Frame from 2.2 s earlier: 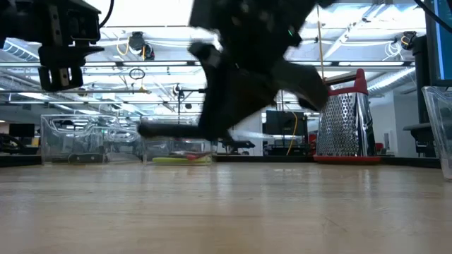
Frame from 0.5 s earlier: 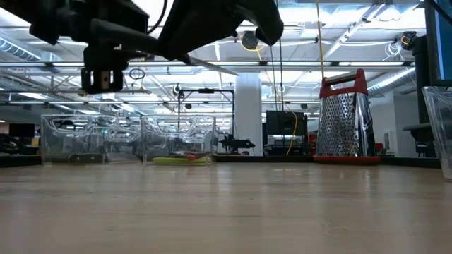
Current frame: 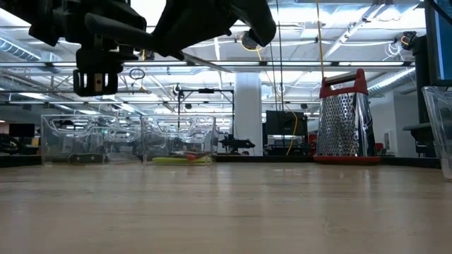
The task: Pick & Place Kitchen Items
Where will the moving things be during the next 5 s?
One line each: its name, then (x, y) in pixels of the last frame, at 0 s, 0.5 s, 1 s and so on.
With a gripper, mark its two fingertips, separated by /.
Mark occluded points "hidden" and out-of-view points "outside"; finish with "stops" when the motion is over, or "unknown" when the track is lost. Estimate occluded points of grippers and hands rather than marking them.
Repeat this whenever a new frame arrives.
black-handled knife: (156, 44) (148, 40) (150, 47) (158, 69) (151, 75) (141, 55) (123, 76) (114, 112) (108, 133) (107, 141) (89, 154)
robot's left gripper: (136, 58)/(138, 19) (134, 54)/(135, 14) (141, 54)/(142, 42) (132, 78)/(133, 69) (132, 81)/(133, 74) (134, 66)/(136, 61) (121, 86)/(124, 84) (111, 120)/(115, 119) (101, 139)/(105, 138) (103, 145)/(107, 144) (100, 145)/(111, 143)
robot's right gripper: (163, 65)/(159, 60) (153, 61)/(150, 55) (152, 63)/(149, 58) (168, 76)/(160, 59) (228, 99)/(217, 85) (245, 63)/(243, 61) (258, 28)/(258, 28) outside outside stops

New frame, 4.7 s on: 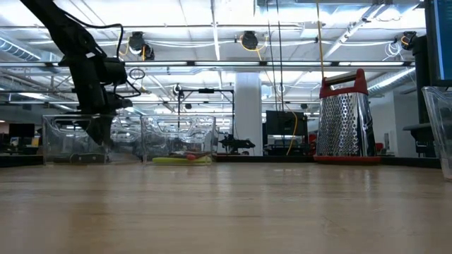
black-handled knife: (106, 144) (83, 157) stops
robot's left gripper: (102, 145)/(109, 143) (107, 134)/(117, 130) (116, 56)/(119, 49) (93, 4)/(93, 0) outside (129, 9)/(129, 8) outside (119, 9)/(119, 9) (97, 20)/(97, 19) (104, 43)/(104, 43) (104, 58)/(104, 58)
robot's right gripper: outside outside outside outside outside (277, 5)/(277, 5) (299, 1)/(299, 1) (321, 29)/(321, 29) (348, 36)/(348, 37) (355, 46)/(355, 46) (348, 85)/(348, 85)

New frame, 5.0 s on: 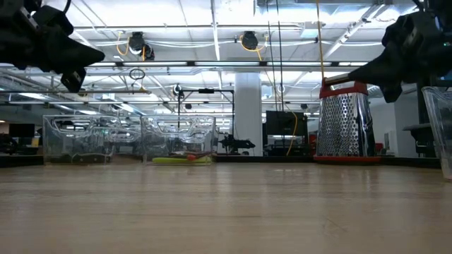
robot's left gripper: (104, 58)/(104, 58) (104, 59)/(104, 59) (103, 68)/(101, 65) stops

